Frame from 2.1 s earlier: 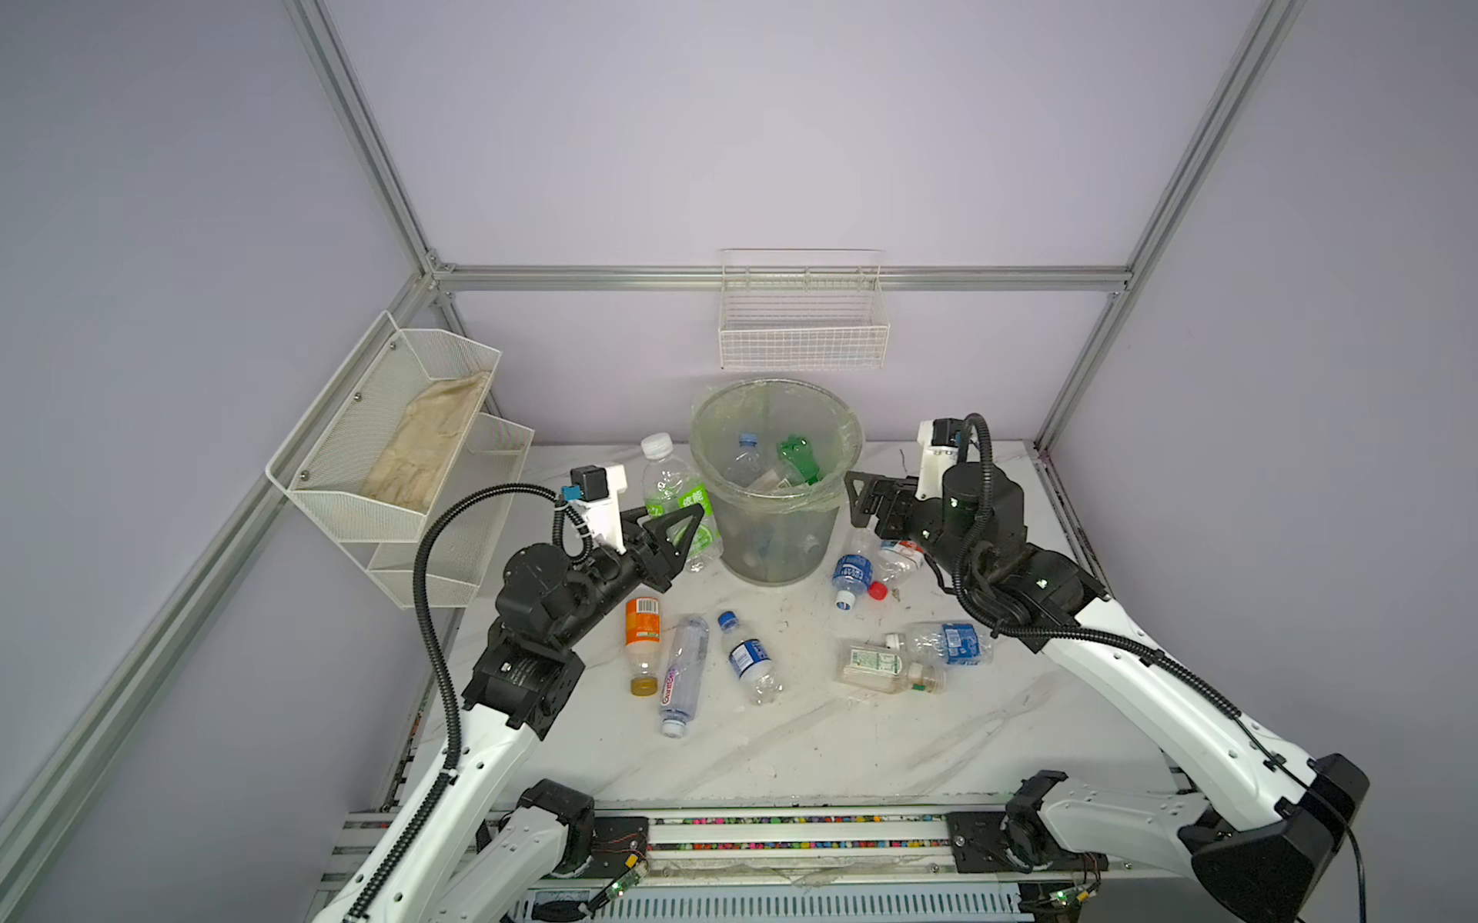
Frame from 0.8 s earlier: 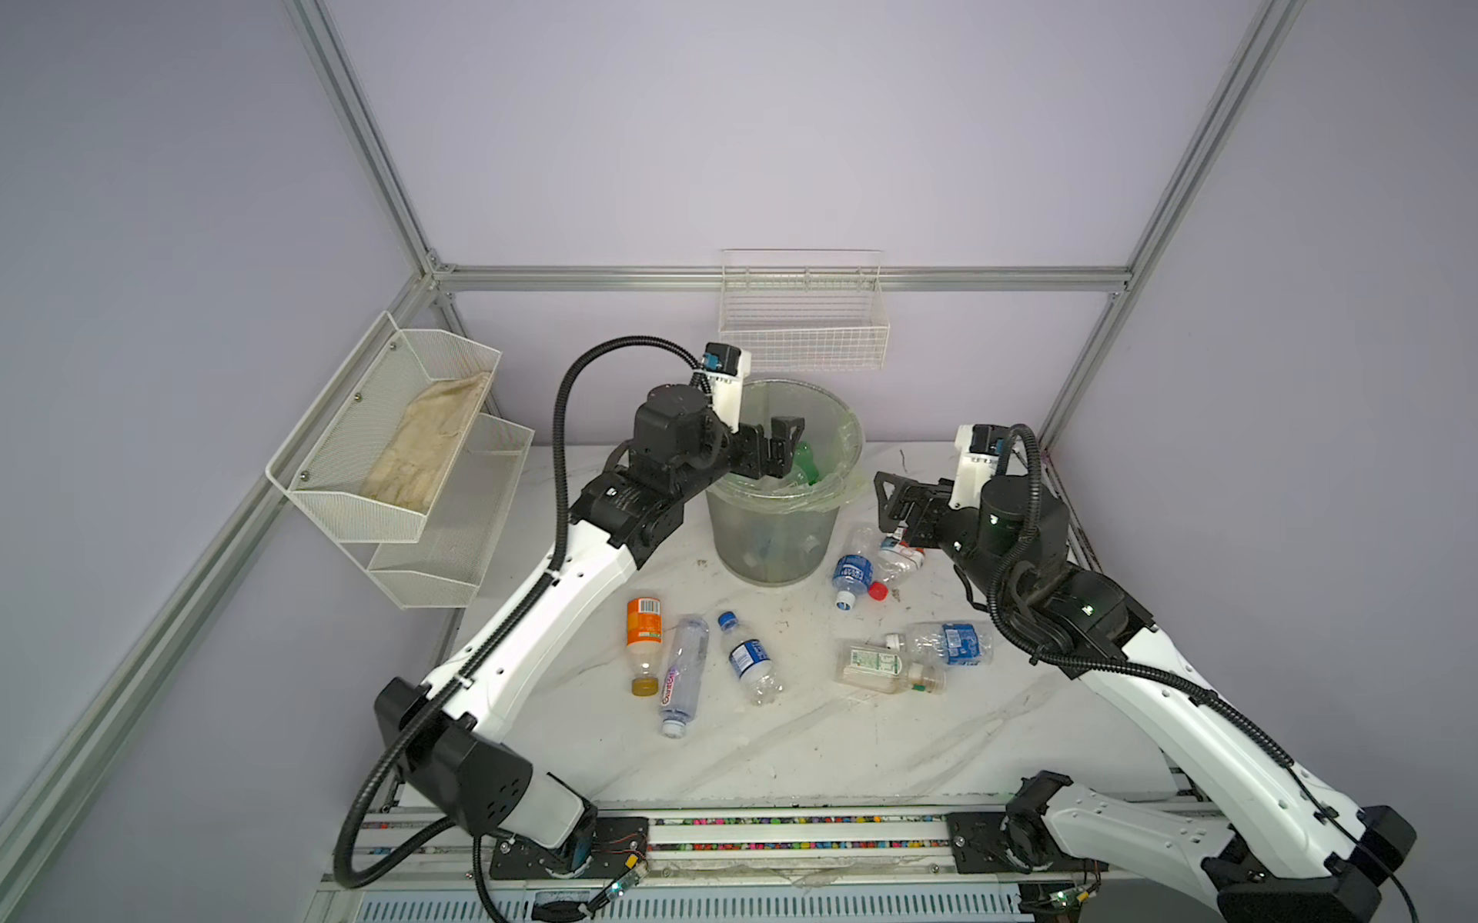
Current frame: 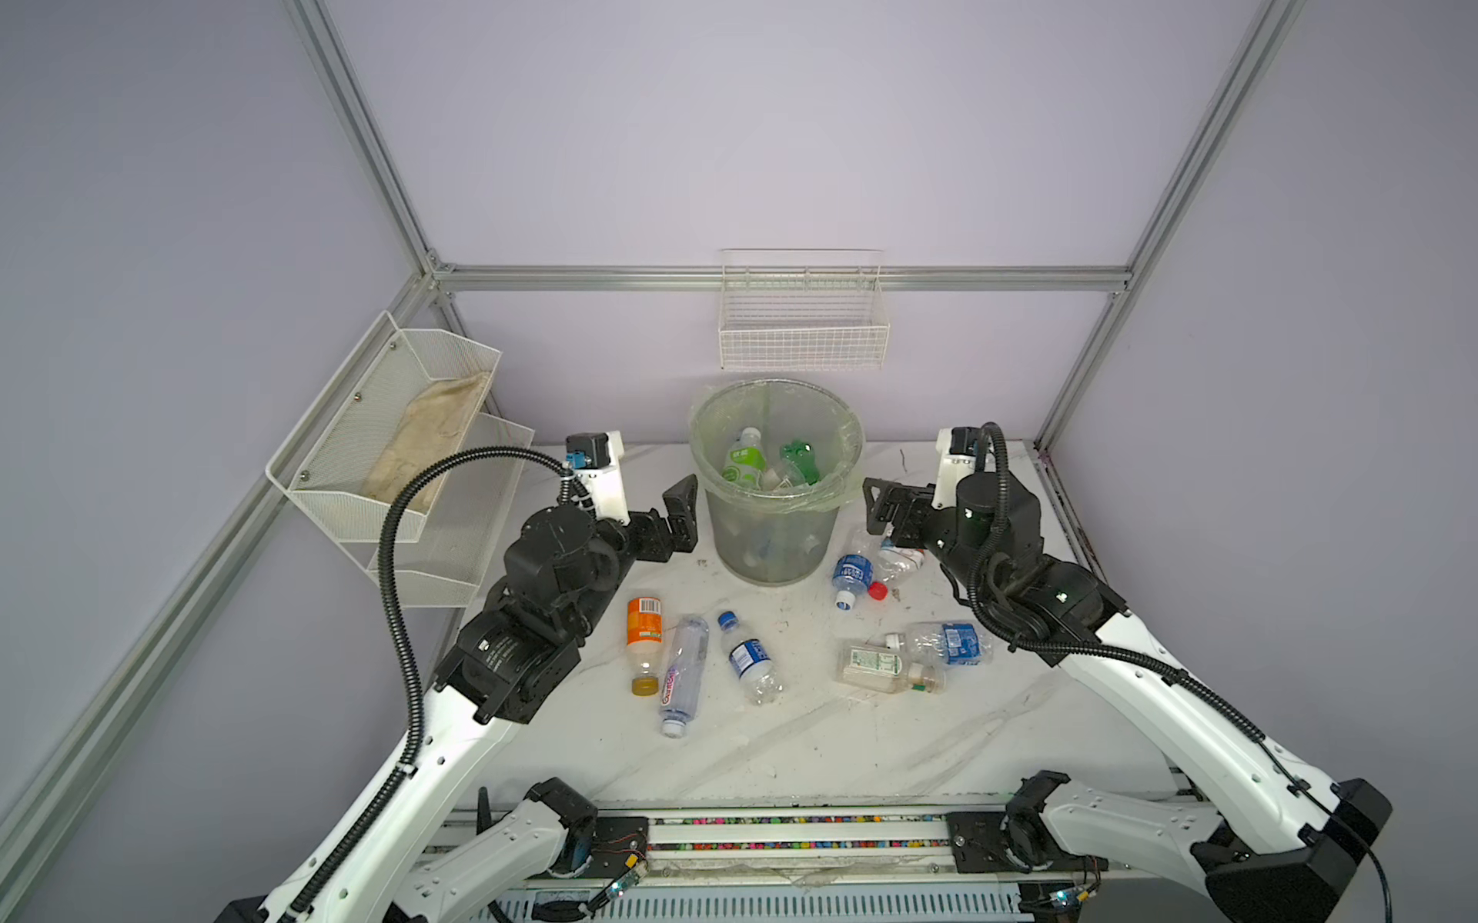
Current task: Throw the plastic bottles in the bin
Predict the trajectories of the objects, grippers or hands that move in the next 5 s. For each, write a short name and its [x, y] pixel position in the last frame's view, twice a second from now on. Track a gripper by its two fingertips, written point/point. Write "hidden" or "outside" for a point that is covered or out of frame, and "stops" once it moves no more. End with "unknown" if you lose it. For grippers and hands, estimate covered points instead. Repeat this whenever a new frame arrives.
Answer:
orange-label bottle: [644, 639] [644, 639] [644, 639] [648, 643] [646, 641] [633, 615] [602, 572] [600, 521] [675, 462] [739, 426] [785, 406]
pale blue clear bottle: [684, 674] [684, 674] [684, 674] [684, 674] [692, 675] [682, 673] [660, 671] [644, 669] [660, 671] stops
robot's left gripper: [620, 476]/[694, 480] [604, 579]/[670, 566] [596, 629]/[654, 606] [606, 651]/[661, 630] [622, 644]/[652, 632] [617, 613]/[648, 601] [596, 559]/[630, 554] [595, 510]/[630, 514] [664, 450]/[697, 457] [731, 413]/[763, 422] [768, 384]/[816, 397]

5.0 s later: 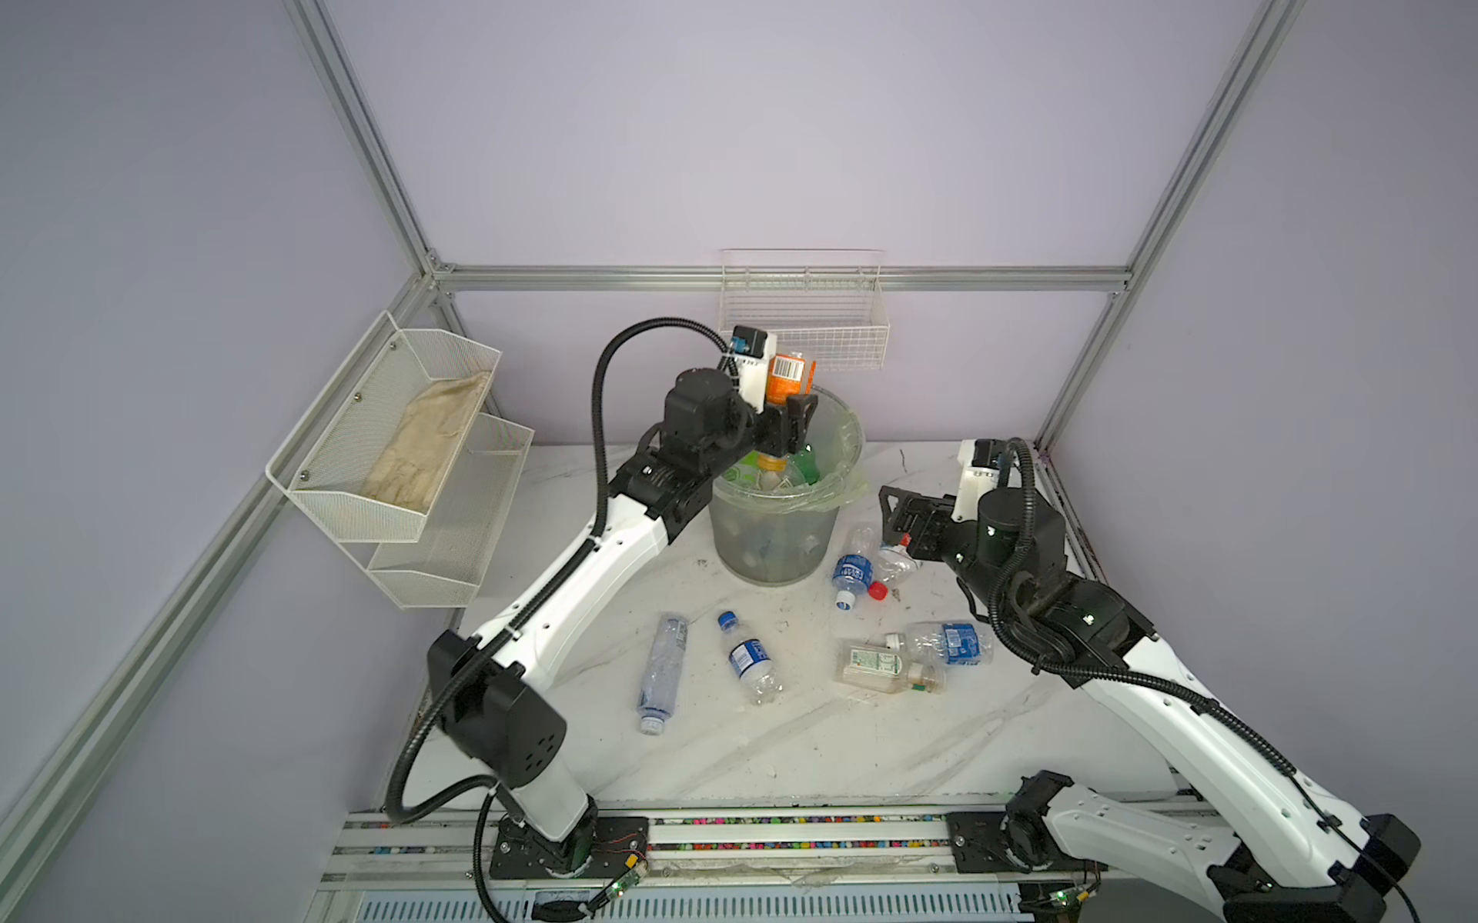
orange-label bottle: [785, 406] [801, 467] stops
square white-label bottle: [884, 669] [884, 669] [884, 669] [884, 669] [884, 675] [884, 693] [887, 695] [884, 696] [878, 699] [869, 687] [859, 662]
robot's left gripper: [768, 384]/[816, 397] [723, 346]/[801, 372] [674, 405]/[751, 429] [644, 462]/[718, 478] [628, 483]/[701, 495] [617, 491]/[691, 501] [611, 495]/[685, 505] [608, 506]/[681, 515] [604, 509]/[678, 517] [601, 513]/[675, 521] [594, 515]/[668, 522]
robot's right gripper: [883, 490]/[942, 499] [883, 491]/[943, 500] [860, 513]/[918, 517] [822, 586]/[875, 577] [825, 650]/[876, 637] [815, 679]/[867, 662] [811, 564]/[866, 584] [856, 642]/[893, 687] [858, 678]/[895, 721] [855, 680]/[880, 710] [839, 645]/[863, 672]

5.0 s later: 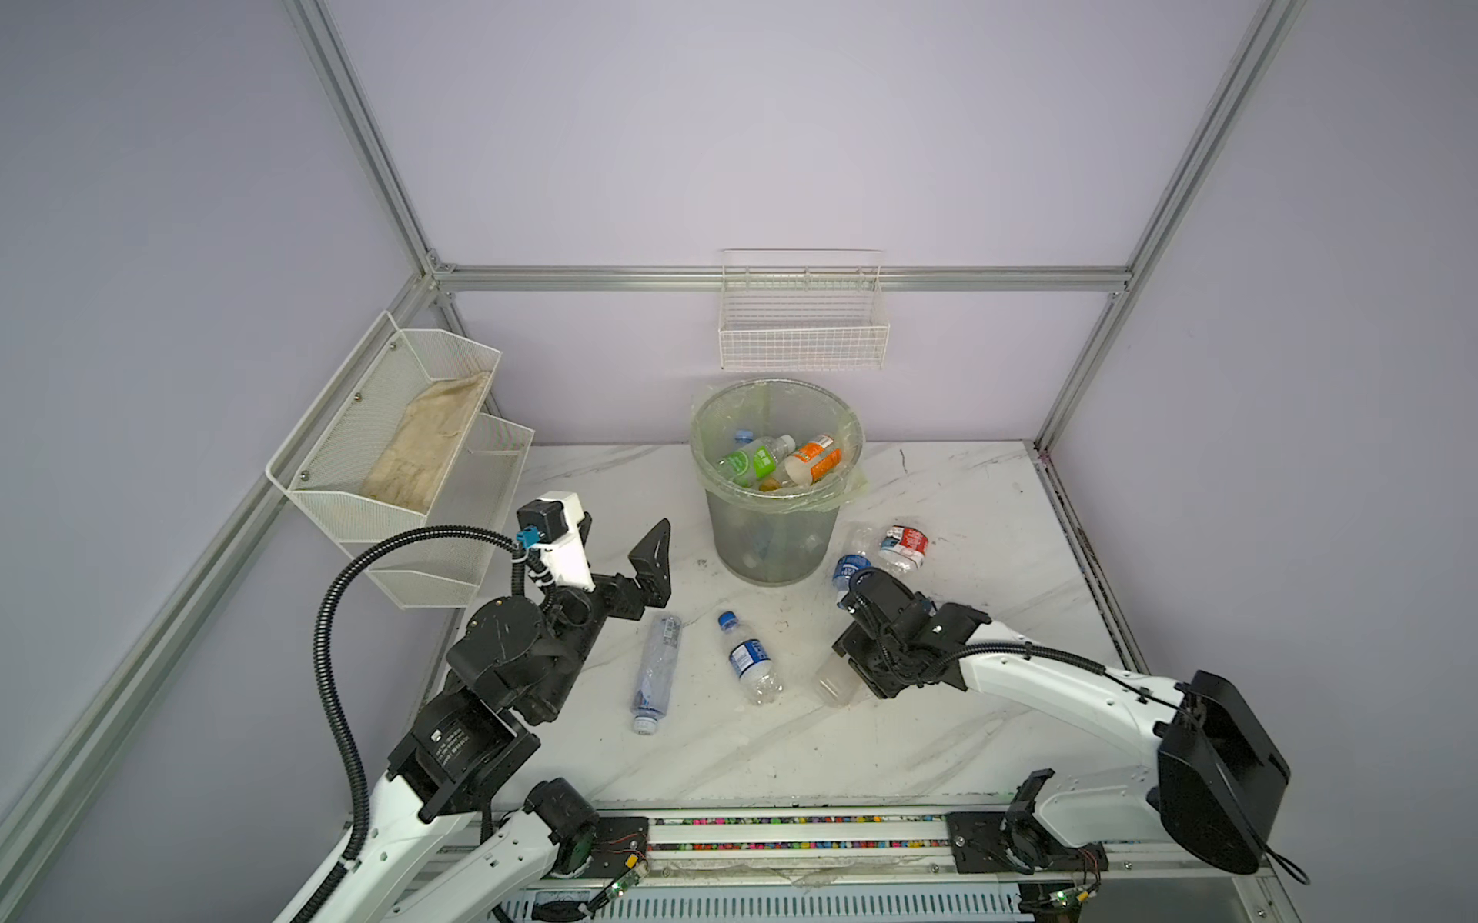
square white-label bottle: [859, 662] [857, 521] [910, 461] [896, 421] [820, 415] [771, 425] [751, 442] [739, 452] stops
robot's left gripper: [594, 515]/[668, 522] [592, 521]/[667, 527] [606, 537]/[676, 541] [623, 554]/[688, 557] [620, 559]/[684, 561] [615, 562]/[679, 565] [617, 566]/[681, 567] [649, 577]/[713, 578] [674, 597]/[734, 594] [699, 619]/[758, 616] [714, 638]/[770, 636]
robot's right gripper: [839, 645]/[863, 672] [845, 515]/[865, 527] [886, 465]/[913, 463] [879, 431]/[914, 425] [785, 412]/[822, 405] [723, 397]/[787, 386] [784, 393]/[854, 384] [804, 418]/[873, 414] [831, 420]/[899, 423] [853, 430]/[917, 437] [868, 440]/[931, 449]

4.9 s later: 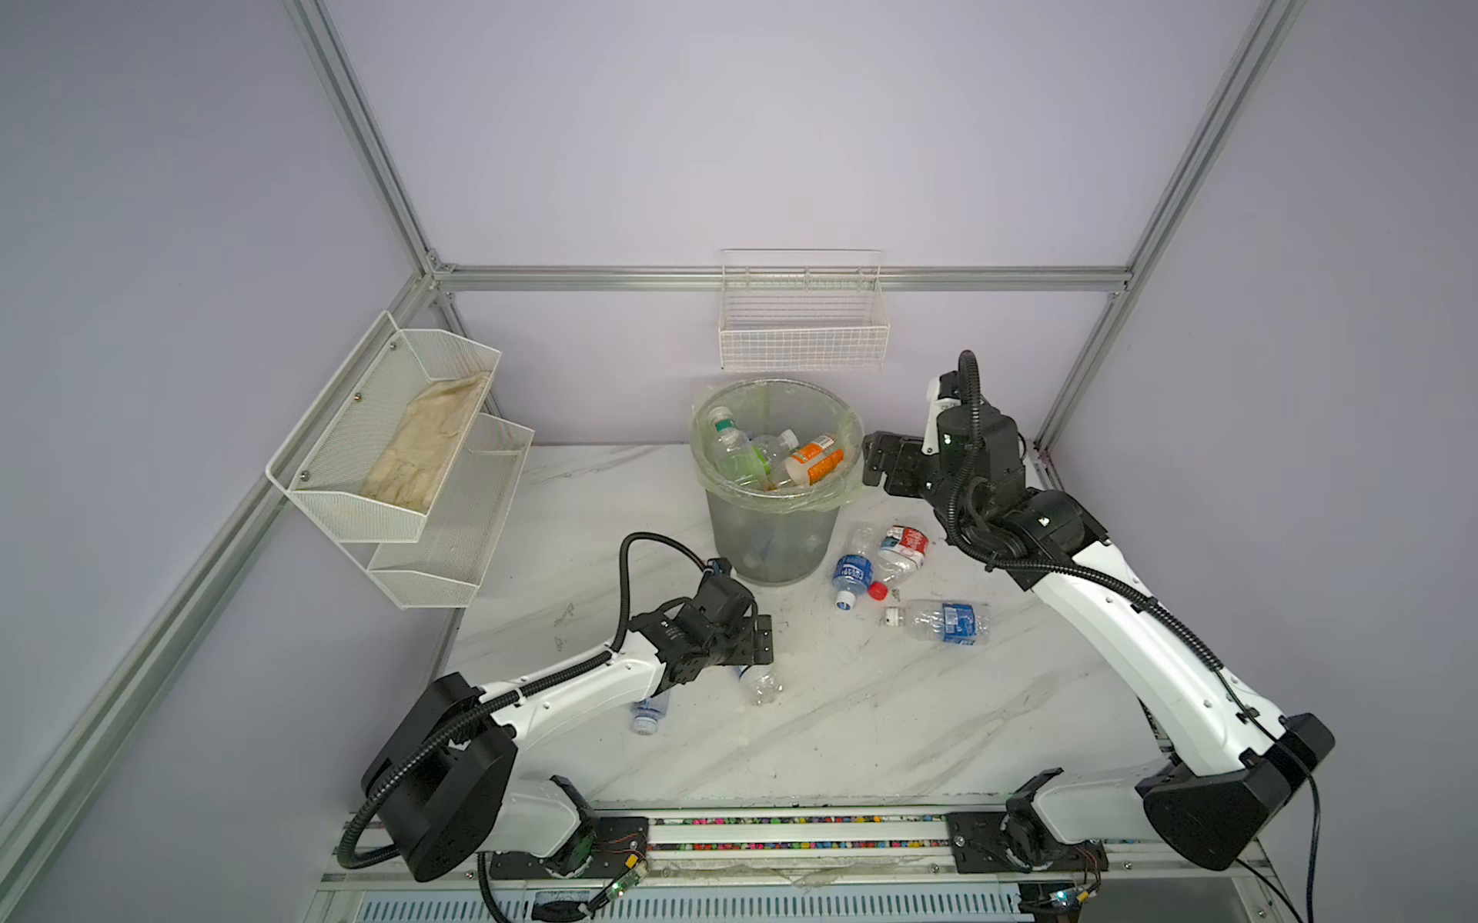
blue-cap blue-label bottle: [748, 658] [751, 660] [748, 662] [741, 655] [700, 588] [635, 535] [696, 503] [756, 470] [781, 457] stops
robot's left gripper: [712, 636]/[769, 635] [717, 652]/[770, 651] [733, 652]/[768, 652] [725, 641]/[756, 640] [686, 567]/[721, 567] [620, 505]/[659, 511] [738, 376]/[779, 387] [759, 376]/[823, 389] [674, 306]/[758, 318] [638, 390]/[719, 404] [616, 488]/[690, 492]
robot's right gripper: [866, 440]/[929, 449] [869, 454]/[931, 462] [875, 457]/[937, 467] [877, 460]/[939, 470] [878, 470]/[940, 479] [879, 473]/[940, 481] [882, 471]/[943, 480] [893, 469]/[955, 479] [890, 471]/[952, 482] [884, 484]/[941, 500] [872, 515]/[920, 528]

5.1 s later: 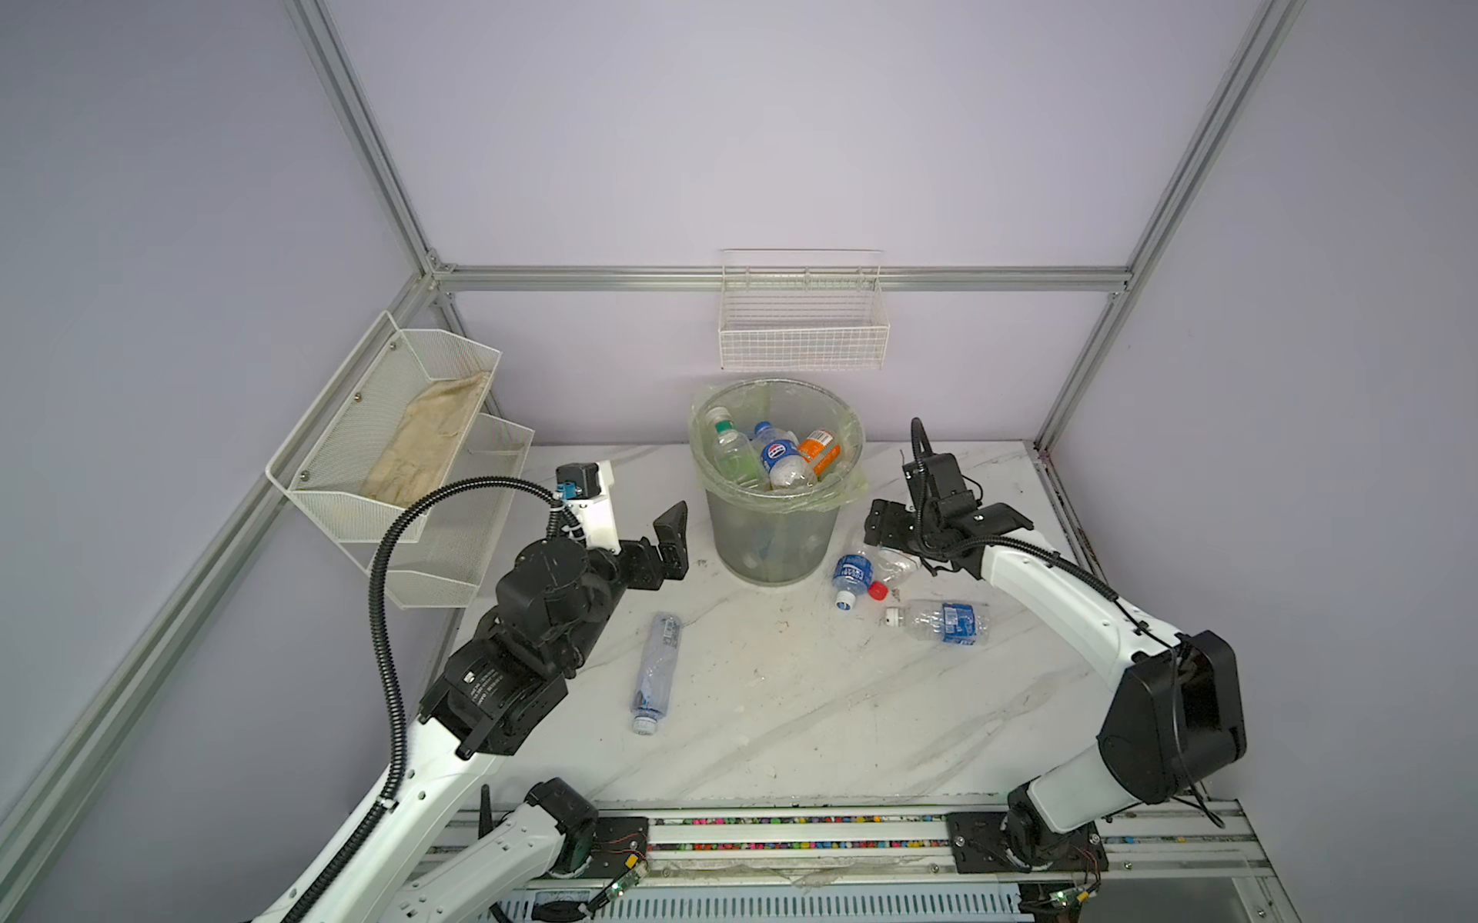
white-cap blue-label bottle: [854, 568] [854, 568] [866, 572] [866, 568] [874, 538] [899, 491] [927, 459] [956, 418] [956, 335] [915, 304] [856, 328]
robot's left gripper: [610, 503]/[683, 506] [588, 554]/[659, 548] [577, 570]/[648, 561] [572, 572]/[643, 561] [571, 574]/[641, 563] [568, 574]/[639, 563] [568, 574]/[639, 563] [567, 574]/[638, 563] [565, 575]/[636, 563] stops
robot's right gripper: [867, 522]/[915, 535] [853, 535]/[893, 546] [844, 557]/[878, 567] [848, 555]/[874, 563] [857, 519]/[882, 528] [881, 473]/[907, 483] [908, 437]/[934, 447] [937, 400]/[964, 407] [932, 308]/[961, 312] [885, 270]/[916, 272] [825, 299]/[857, 298]

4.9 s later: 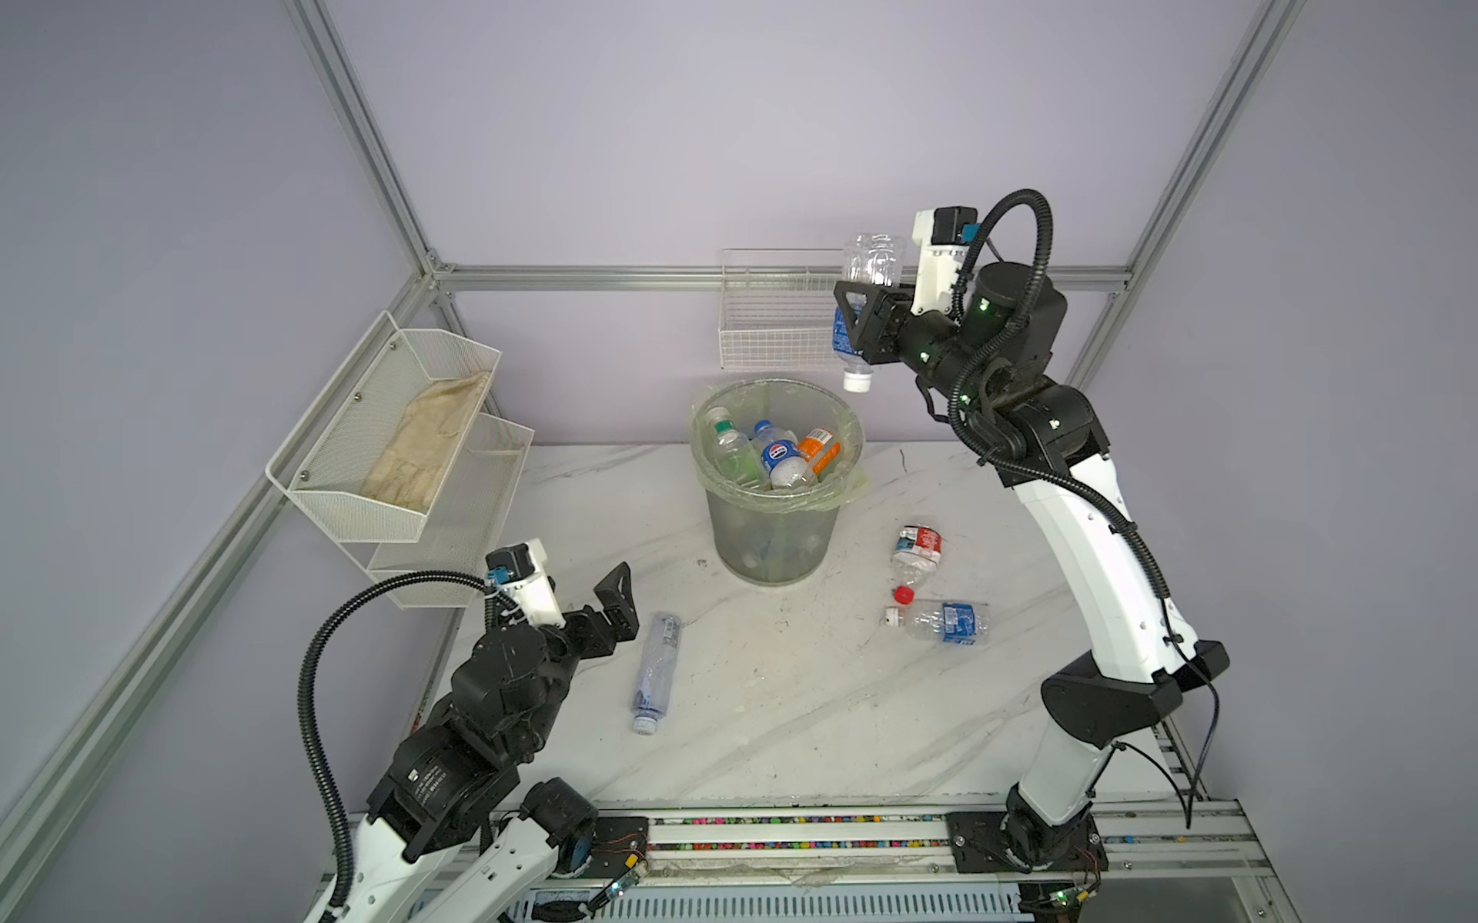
white-cap blue-label bottle: [864, 309] [834, 381] [827, 425] [822, 453] [820, 454] hidden [822, 471] stops
robot's left gripper: [557, 579]/[628, 567] [555, 582]/[627, 570] [554, 584]/[626, 573] [554, 584]/[626, 573] [554, 585]/[626, 573] [554, 584]/[626, 573] [559, 583]/[631, 572] [608, 587]/[675, 581] [626, 623]/[687, 611] [637, 640]/[691, 628] [656, 641]/[680, 636]
robot's right gripper: [836, 288]/[868, 287] [799, 351]/[855, 350] [821, 337]/[887, 337] [825, 355]/[890, 354] [815, 411]/[876, 407] [815, 428]/[875, 426] [834, 404]/[897, 404] [865, 389]/[930, 392] [880, 407]/[945, 414] [880, 428]/[944, 435] [888, 432]/[951, 440]

